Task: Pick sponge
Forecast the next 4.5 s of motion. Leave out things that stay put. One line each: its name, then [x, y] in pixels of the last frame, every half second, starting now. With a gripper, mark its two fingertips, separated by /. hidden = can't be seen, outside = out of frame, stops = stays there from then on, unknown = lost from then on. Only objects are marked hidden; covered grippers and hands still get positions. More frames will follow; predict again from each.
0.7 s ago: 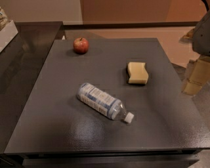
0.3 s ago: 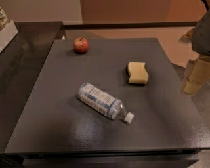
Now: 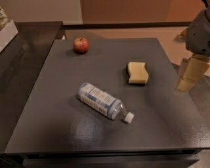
yellow sponge: [138, 73] [138, 73] [138, 73] [138, 73] [138, 73] [137, 74] [136, 75] [136, 67] [136, 59] [136, 54]
robot gripper: [179, 93]/[174, 40] [162, 88]/[160, 42] [151, 86]/[152, 45] [145, 85]/[148, 48] [142, 87]/[146, 52] [140, 87]/[143, 57] [138, 85]/[139, 65] [138, 77]/[139, 58] [139, 69]/[139, 51] [139, 63]/[138, 46]

